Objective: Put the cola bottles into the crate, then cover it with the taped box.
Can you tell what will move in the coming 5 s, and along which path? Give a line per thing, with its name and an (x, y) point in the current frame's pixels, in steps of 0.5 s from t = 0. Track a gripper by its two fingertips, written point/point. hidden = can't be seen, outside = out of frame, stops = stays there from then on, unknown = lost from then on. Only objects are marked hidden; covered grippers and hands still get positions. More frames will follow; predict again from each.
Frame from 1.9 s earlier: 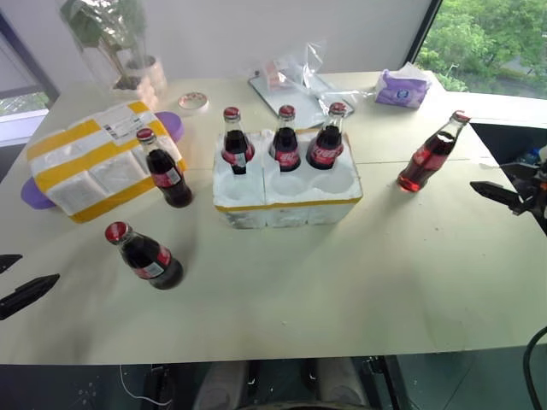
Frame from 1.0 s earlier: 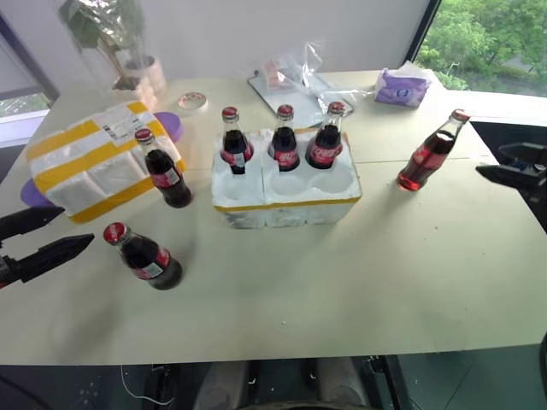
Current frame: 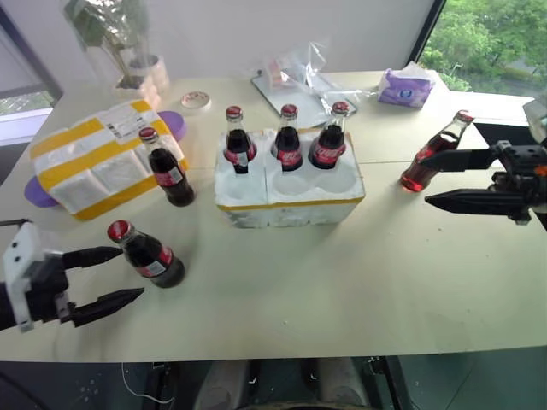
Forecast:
glass cola bottle: (148, 257) (151, 250) (154, 244) (199, 158) (271, 142) (295, 163) (295, 168) (301, 168) stops
glass cola bottle: (169, 171) (172, 170) (174, 169) (174, 169) (174, 169) (174, 169) (174, 169) (177, 167) (183, 165) (182, 163) (160, 148)
glass cola bottle: (434, 155) (438, 157) (440, 157) (440, 157) (442, 156) (443, 155) (442, 155) (446, 157) stops
white foam box with yellow tape: (108, 158) (111, 156) (114, 155) (114, 155) (112, 154) (111, 154) (111, 154) (117, 152) (121, 149) stops
left gripper: (123, 251)/(144, 290) (140, 245)/(163, 274) (153, 239)/(176, 262) (199, 157)/(223, 189) (273, 137)/(287, 171) (298, 153)/(306, 190) (235, 139)/(249, 180) (177, 155)/(201, 188) (158, 157)/(188, 178) (172, 154)/(200, 174) (161, 144)/(187, 161)
right gripper: (419, 162)/(424, 199) (411, 161)/(419, 200) (406, 165)/(413, 205) (396, 174)/(398, 212) (399, 176)/(396, 213) (395, 175)/(388, 210) (379, 174)/(372, 207) (375, 170)/(369, 204) (376, 161)/(370, 199) (377, 157)/(372, 199) (380, 162)/(377, 202)

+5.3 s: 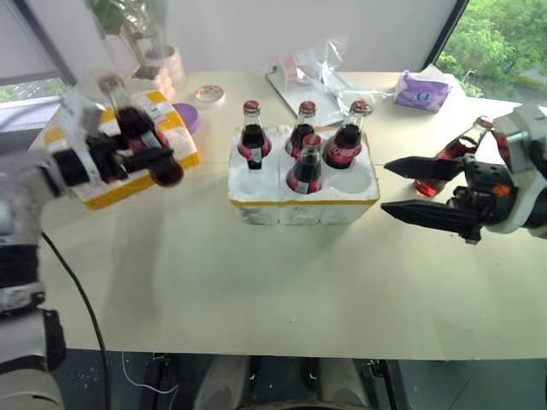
glass cola bottle: (305, 168) (304, 168) (303, 168) (303, 168) (303, 168) (302, 168) (298, 168) (295, 168) stops
glass cola bottle: (144, 137) (202, 114) (245, 155) (248, 169) (249, 169) (250, 169) (247, 169) (243, 170) stops
glass cola bottle: (450, 160) (449, 160) (448, 160) (447, 160) (445, 160) (444, 159) (440, 158) (438, 156) (438, 135) (420, 107) (359, 139)
white foam box with yellow tape: (121, 149) (120, 149) (119, 149) (118, 149) (118, 150) (118, 152) (114, 154) (110, 155) stops
left gripper: (149, 138)/(174, 152) (209, 117)/(233, 138) (249, 150)/(268, 177) (216, 131)/(232, 167) (199, 128)/(212, 168) (210, 149)/(220, 189) (213, 146)/(225, 187) (211, 144)/(225, 185) (211, 144)/(226, 184) (214, 143)/(229, 184) (215, 141)/(230, 182)
right gripper: (383, 166)/(380, 205) (388, 166)/(381, 203) (385, 164)/(376, 202) (382, 161)/(373, 200) (430, 170)/(408, 196) (490, 182)/(452, 188) (473, 169)/(437, 172) (455, 153)/(423, 160) (444, 124)/(416, 131) (422, 98)/(395, 104) (361, 138)/(334, 149)

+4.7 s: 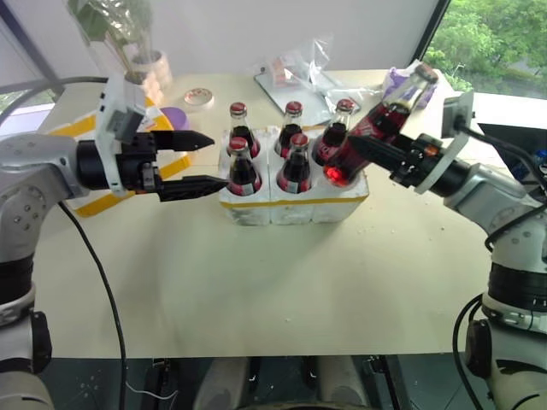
glass cola bottle: (374, 131) (349, 144) (338, 165) (340, 165) (342, 166) (343, 166) (343, 166) (343, 166) (343, 166) (343, 166) hidden
white foam box with yellow tape: (110, 155) (105, 158) (108, 155) (109, 154) (111, 153) (113, 152) (124, 140) (187, 122) (250, 103) (294, 104) (299, 130)
left gripper: (215, 142)/(230, 183) (215, 141)/(231, 181) (209, 151)/(225, 190) (134, 167)/(147, 195) (60, 183)/(70, 199) (49, 182)/(55, 194) (60, 166)/(64, 175) (108, 135)/(112, 146) (156, 104)/(159, 117) (193, 89)/(195, 104) (179, 92)/(185, 133)
right gripper: (376, 127)/(347, 138) (350, 144)/(325, 157) (337, 152)/(313, 179) (359, 128)/(344, 160) (382, 104)/(374, 141) (399, 96)/(390, 135) (414, 95)/(401, 131) (416, 106)/(400, 139) (418, 117)/(400, 147) (423, 125)/(403, 152) (429, 126)/(408, 152)

